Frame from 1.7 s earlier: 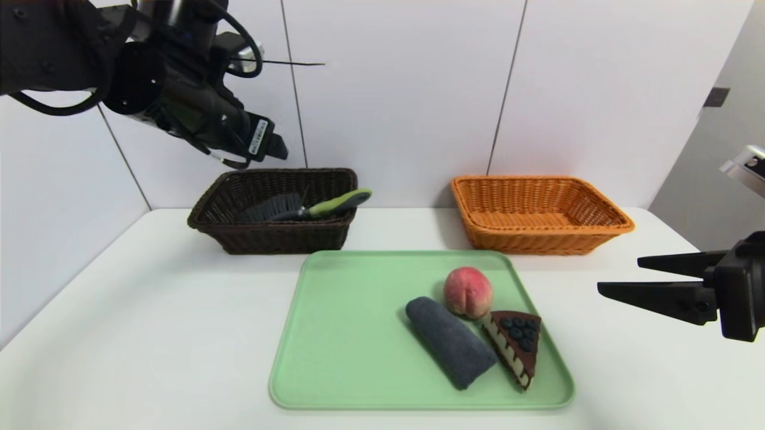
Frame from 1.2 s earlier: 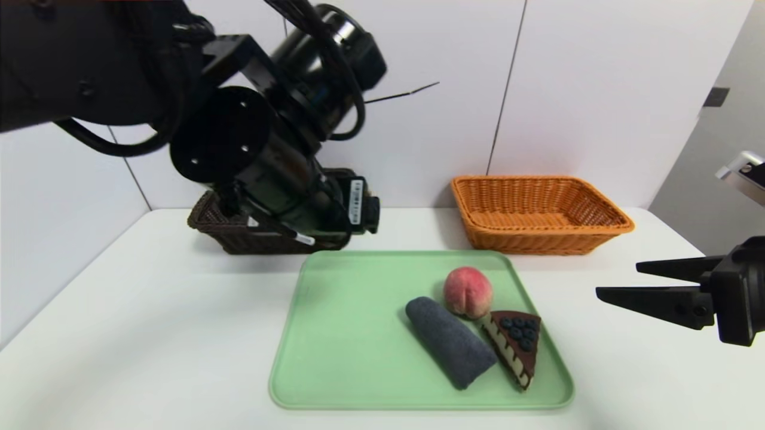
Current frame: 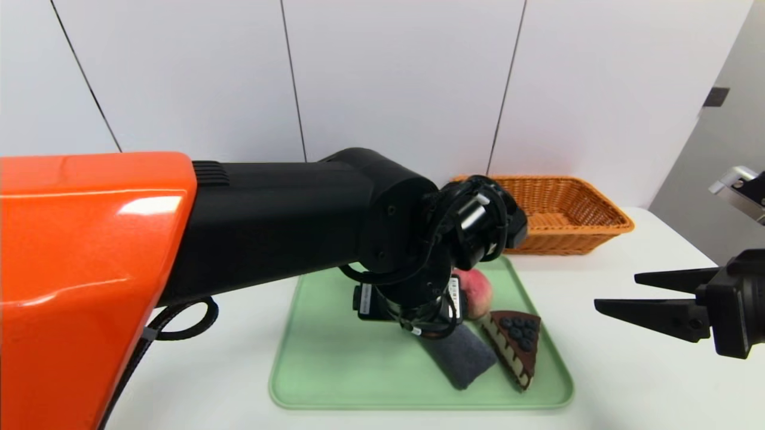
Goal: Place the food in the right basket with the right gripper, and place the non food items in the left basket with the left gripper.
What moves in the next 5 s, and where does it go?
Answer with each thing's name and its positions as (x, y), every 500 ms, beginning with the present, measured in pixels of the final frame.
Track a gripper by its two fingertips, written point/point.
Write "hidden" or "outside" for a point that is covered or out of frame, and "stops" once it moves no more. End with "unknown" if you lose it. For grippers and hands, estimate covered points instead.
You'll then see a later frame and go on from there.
rolled dark gray towel: (451, 342) (451, 342) (451, 342) (448, 339) (445, 334) (390, 273) (286, 190) (235, 153) (235, 158) (245, 184) (248, 192)
left gripper: (394, 307)/(457, 308) (403, 320)/(464, 320) (411, 333)/(472, 331) (419, 337)/(470, 336) (427, 334)/(461, 336) (372, 271)/(408, 273) (269, 185)/(303, 193) (222, 148)/(249, 160) (222, 153)/(248, 165) (232, 178)/(258, 189) (228, 181)/(260, 193)
right gripper: (594, 305)/(633, 278) (595, 310)/(635, 282) (596, 315)/(636, 286) (597, 317)/(637, 288) (598, 317)/(638, 288) (600, 317)/(639, 288) (600, 314)/(639, 284) (603, 313)/(642, 283) (606, 314)/(647, 284) stops

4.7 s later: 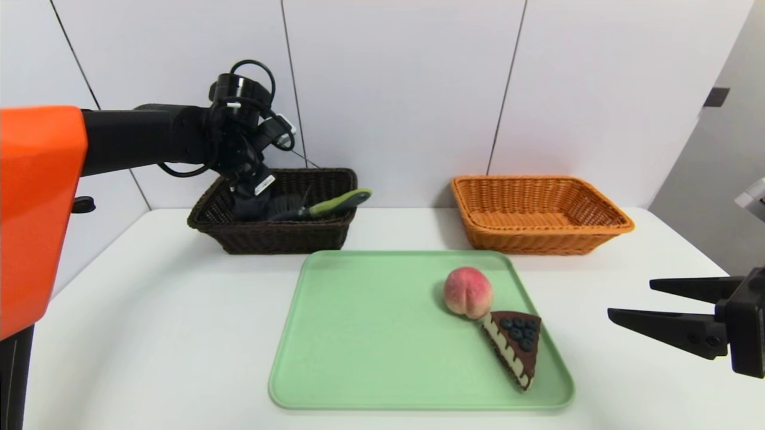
pink peach: (467, 293) (467, 293) (467, 293) (467, 293) (467, 293) (467, 293) (467, 293) (467, 293) (466, 293) (468, 263) (479, 227)
left gripper: (235, 186)/(262, 197) (225, 179)/(259, 191) (215, 171)/(256, 185) (229, 187)/(270, 209) (254, 212)/(289, 242) (260, 228)/(286, 247) (256, 239)/(273, 252) (259, 245)/(274, 257) stops
right gripper: (607, 314)/(649, 284) (607, 307)/(649, 278) (607, 300)/(649, 272) (584, 288)/(626, 260) (536, 278)/(581, 250) (474, 282)/(518, 255) (454, 293)/(495, 269) (446, 301)/(487, 278) (443, 300)/(483, 281) (442, 270)/(483, 253) (453, 231)/(495, 218)

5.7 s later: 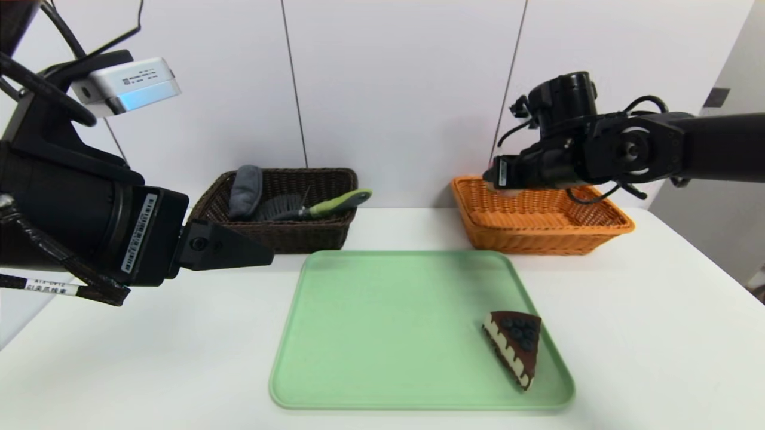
pink peach: (508, 178) (499, 198) (496, 204) stops
right gripper: (484, 177)/(525, 172) (478, 196)/(518, 193) (477, 198)/(518, 194) (477, 198)/(518, 193) (489, 194)/(531, 186) (502, 244)/(548, 228) (497, 305)/(543, 279) (477, 328)/(524, 299) (474, 340)/(521, 313) (483, 343)/(525, 319) (486, 332)/(525, 311)

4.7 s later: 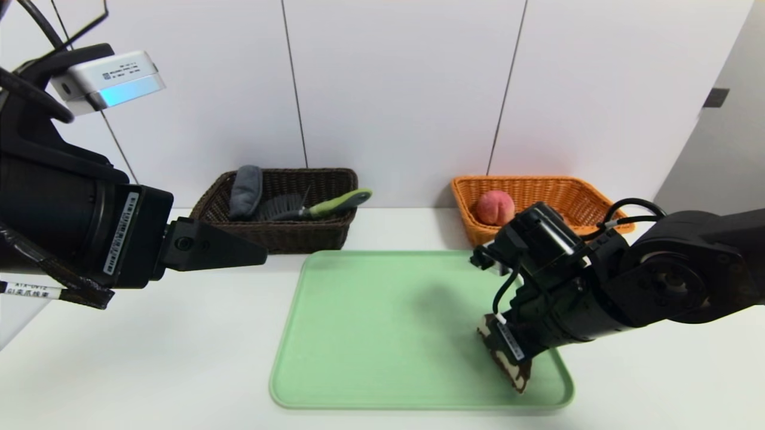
chocolate cake slice: (509, 348) (507, 322) (509, 248) (529, 189) (549, 184) (550, 203) (551, 218) stops
left gripper: (253, 244)/(268, 257) (252, 244)/(265, 256) (252, 245)/(266, 257) (252, 247)/(267, 259) (252, 249)/(267, 261) (252, 249)/(267, 262) (244, 246)/(258, 259) (213, 234)/(225, 243) (195, 227)/(206, 234) outside outside
right gripper: (486, 344)/(526, 321) (484, 315)/(524, 296) (486, 241)/(528, 228) (510, 182)/(548, 176) (533, 176)/(567, 174) (532, 190)/(569, 189) (533, 197)/(574, 198) (542, 188)/(584, 186) (547, 183)/(589, 179) outside outside

